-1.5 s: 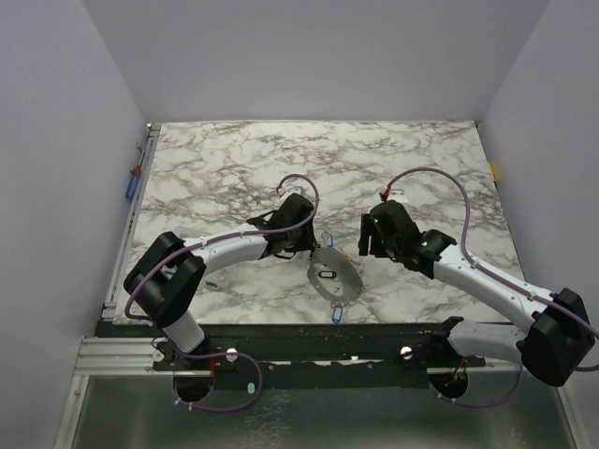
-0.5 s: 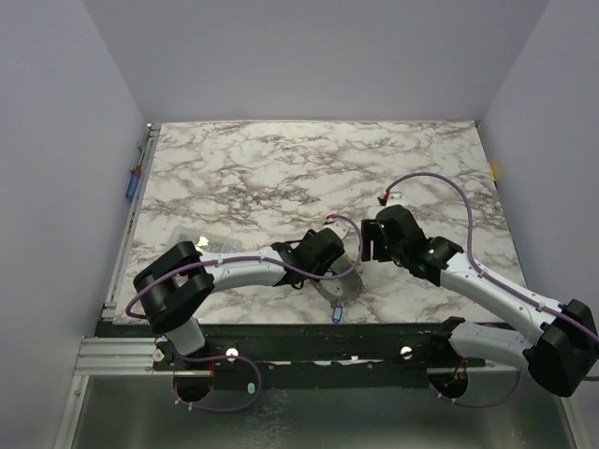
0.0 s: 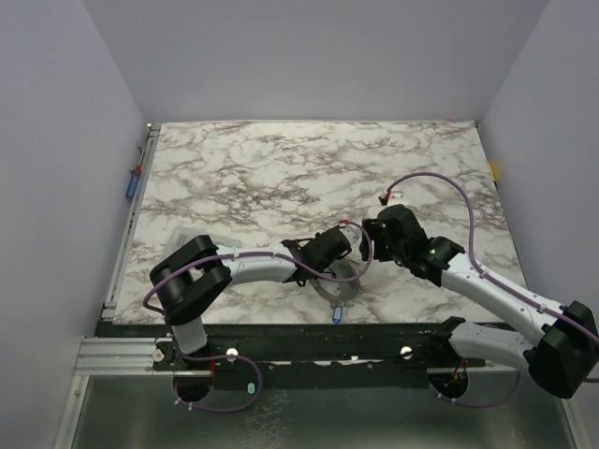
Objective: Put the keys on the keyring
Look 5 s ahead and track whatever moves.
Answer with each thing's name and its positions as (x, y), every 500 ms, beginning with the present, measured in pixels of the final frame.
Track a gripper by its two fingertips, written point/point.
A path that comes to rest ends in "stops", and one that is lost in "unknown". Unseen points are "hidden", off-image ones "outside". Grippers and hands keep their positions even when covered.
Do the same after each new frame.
large metal keyring plate with tagged keys: (334, 276) (334, 276) (333, 277) (339, 273) (331, 266) (325, 251) (324, 253) (333, 253) (340, 255) (351, 256) (361, 269)
key with black tag: (326, 274) (326, 274) (326, 274) (324, 274) (320, 273) (308, 269) stops
robot's left gripper: (311, 257)/(315, 261) (311, 252)/(316, 259) (316, 255)/(316, 255) (324, 247)/(324, 247) (321, 240)/(321, 240) (320, 230)/(320, 230) (326, 230)/(326, 230) (334, 230)/(334, 230) (336, 228)/(336, 228) (313, 208)/(343, 214) (313, 226)/(328, 260)
robot's right gripper: (361, 247)/(384, 245) (361, 247)/(384, 245) (362, 247)/(385, 245) (363, 241)/(386, 239) (365, 233)/(387, 227) (344, 257)/(362, 238) (334, 253)/(352, 224) (322, 245)/(339, 219) (322, 236)/(327, 227) (334, 236)/(338, 227) (350, 263)/(351, 250)

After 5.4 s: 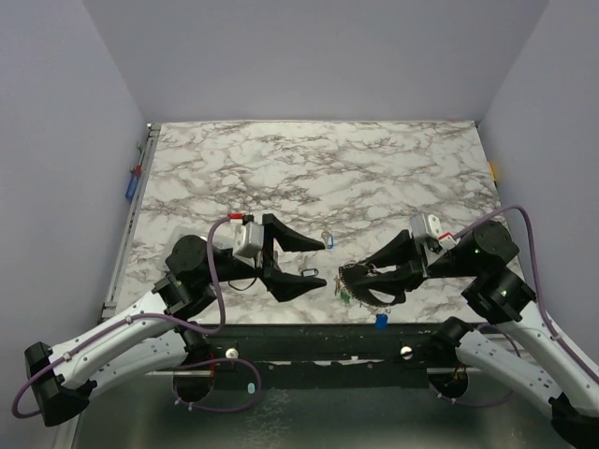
large metal keyring plate with tagged keys: (367, 285) (371, 288) (370, 285) (371, 282) (373, 282) (374, 277) (376, 265) (366, 239) (348, 210) (339, 199) (336, 196)
robot's left gripper: (325, 247)/(327, 280) (341, 254)/(340, 281) (338, 256)/(336, 292) (341, 259)/(340, 290) (350, 265)/(348, 295) (360, 280)/(360, 283) (362, 281)/(362, 281) (356, 250)/(356, 250) (342, 229)/(342, 229) (334, 217)/(334, 217) (332, 216)/(332, 216)
robot's right gripper: (355, 280)/(353, 266) (358, 287)/(355, 272) (360, 284)/(356, 269) (361, 280)/(358, 265) (360, 279)/(357, 264) (361, 278)/(358, 263) (361, 265)/(360, 247) (379, 228)/(402, 196) (374, 249)/(388, 230) (363, 249)/(371, 237) (356, 242)/(362, 234)

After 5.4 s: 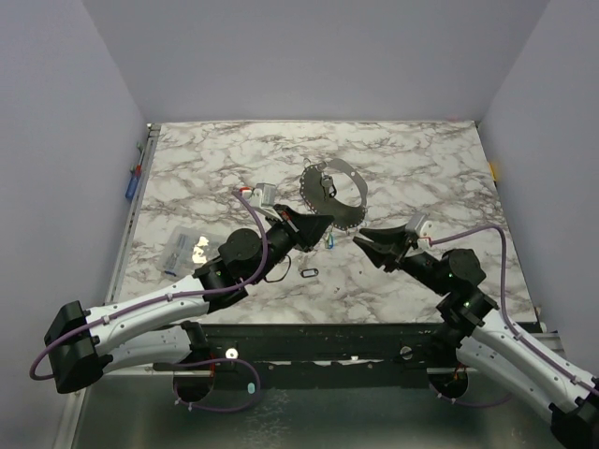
large metal keyring plate with tagged keys: (333, 194) (332, 192) (332, 192) (333, 192) (334, 192) (334, 193) (335, 193) (335, 193) (335, 194) (323, 214) (333, 248)
robot's left gripper: (332, 215)/(332, 215) (332, 213)/(332, 213) (332, 213)/(332, 213) (332, 214)/(332, 214) (333, 215)/(333, 215) (333, 215)/(333, 215) (333, 215)/(333, 215) (333, 215)/(333, 215) (333, 215)/(333, 215) (311, 218)/(325, 218) (276, 229)/(294, 231)
robot's right gripper: (354, 237)/(359, 229) (353, 234)/(358, 227) (353, 233)/(359, 225) (353, 229)/(360, 219) (353, 227)/(360, 218) (355, 224)/(359, 219) (355, 225)/(359, 220) (354, 224)/(359, 218) (356, 222)/(356, 222) (357, 221)/(357, 221) (350, 244)/(350, 243)

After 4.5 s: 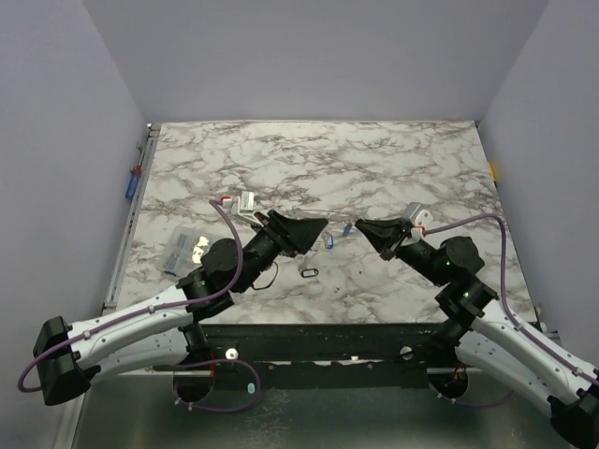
large metal keyring plate with tagged keys: (323, 214) (333, 248) (339, 273) (337, 282) (339, 288) (337, 287) (335, 283) (341, 277) (346, 280) stops
robot's left gripper: (312, 218)/(325, 218) (276, 229)/(294, 231) (321, 245)/(329, 262) (344, 261)/(346, 276) (350, 261)/(351, 273) (353, 261)/(354, 272) (356, 268)/(356, 268) (356, 258)/(356, 258) (354, 264)/(354, 264) stops
robot's right gripper: (357, 221)/(357, 221) (350, 243)/(350, 243) (347, 262)/(347, 261) (348, 273)/(348, 273) (349, 275)/(349, 274) (349, 275)/(349, 275) (350, 274)/(350, 273) (352, 282)/(350, 261) (353, 270)/(354, 252) stops

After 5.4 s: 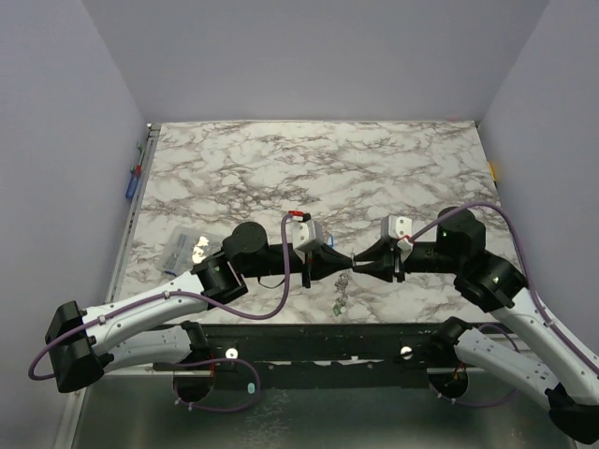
large metal keyring plate with tagged keys: (344, 280) (346, 282) (346, 280) (345, 277) (345, 278) (344, 277) (346, 276) (331, 271) (315, 266) (274, 251) (264, 248)
robot's left gripper: (353, 264)/(353, 264) (353, 262)/(353, 262) (351, 257)/(353, 264) (340, 254)/(343, 269) (345, 258)/(348, 267) (348, 258)/(349, 265) (350, 264)/(350, 264) (341, 264)/(341, 264) (317, 250)/(317, 250) (272, 234)/(272, 234) (270, 241)/(270, 241)
robot's right gripper: (353, 268)/(354, 259) (352, 264)/(352, 263) (352, 265)/(352, 264) (352, 265)/(352, 265) (352, 265)/(352, 265) (351, 266)/(351, 266) (351, 267)/(351, 263) (364, 253)/(376, 225) (360, 225)/(379, 206) (339, 217)/(360, 213) (328, 228)/(345, 231)

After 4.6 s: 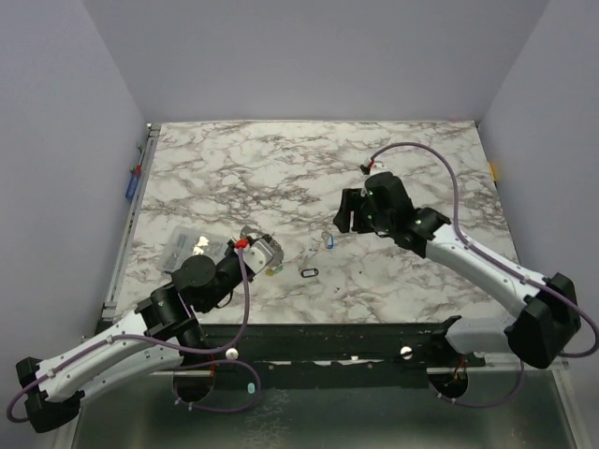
large metal keyring plate with tagged keys: (264, 248) (264, 249) (270, 252) (273, 255) (270, 255) (272, 255) (269, 254) (269, 254) (270, 254) (273, 255) (278, 257)
key with blue tag: (328, 240) (328, 240) (328, 240) (328, 240) (328, 239) (328, 239) (331, 239) hidden hidden (323, 228) (324, 230)
robot's left gripper: (271, 237)/(271, 237) (270, 240)/(270, 240) (271, 241)/(271, 241) (272, 243)/(272, 243) (272, 243)/(272, 243) (272, 243)/(272, 243) (272, 243)/(272, 243) (272, 243)/(272, 243) (272, 242)/(272, 242) (273, 242)/(273, 242) (279, 246)/(279, 246)
robot's right gripper: (335, 220)/(355, 219) (328, 226)/(344, 230) (329, 224)/(343, 229) (329, 227)/(341, 231) (322, 223)/(336, 227) (325, 226)/(331, 228) (328, 228)/(330, 228) (331, 227)/(331, 227) (326, 222)/(326, 222) (321, 216)/(321, 216) (325, 221)/(325, 221)

